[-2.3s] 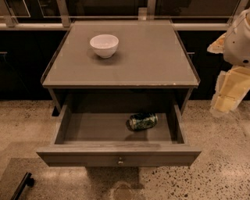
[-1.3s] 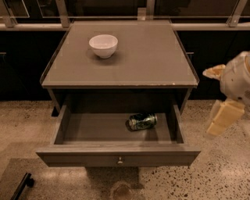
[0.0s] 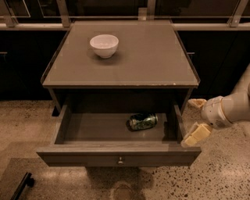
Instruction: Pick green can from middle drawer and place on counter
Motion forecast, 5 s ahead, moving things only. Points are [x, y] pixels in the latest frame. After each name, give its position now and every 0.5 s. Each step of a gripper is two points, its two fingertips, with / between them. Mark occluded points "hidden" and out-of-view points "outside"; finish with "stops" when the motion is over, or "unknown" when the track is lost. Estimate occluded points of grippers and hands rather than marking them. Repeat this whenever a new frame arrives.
robot gripper: [188, 101]/[183, 145] [184, 97]/[177, 140] [182, 95]/[173, 137] [177, 96]/[168, 137] [173, 98]/[163, 137] [169, 99]/[158, 137] [162, 99]/[151, 137] [155, 100]/[145, 137] [151, 103]/[142, 138] [148, 106]/[140, 138] [143, 114]/[139, 129]

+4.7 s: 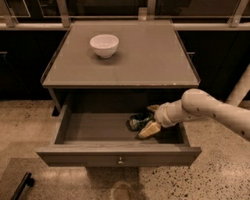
green can: [143, 121] [141, 123] [141, 123] [143, 123] [145, 122] [147, 119] [148, 116] [146, 99] [146, 81] [147, 68] [148, 62]
robot gripper: [147, 108]/[139, 136] [143, 114]/[139, 128] [143, 114]/[139, 128] [146, 114]/[141, 129] [148, 112]/[143, 128] [150, 108]/[145, 126] [153, 105]/[147, 124] [149, 87]/[146, 108] [148, 69]/[146, 89] [148, 57]/[146, 76] [151, 51]/[147, 68]

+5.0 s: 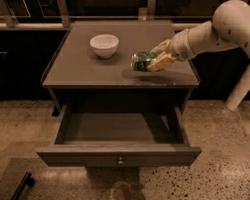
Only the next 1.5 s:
green can: [148, 62] [152, 60] stops
robot gripper: [151, 51]/[147, 68] [155, 50]/[150, 66] stops

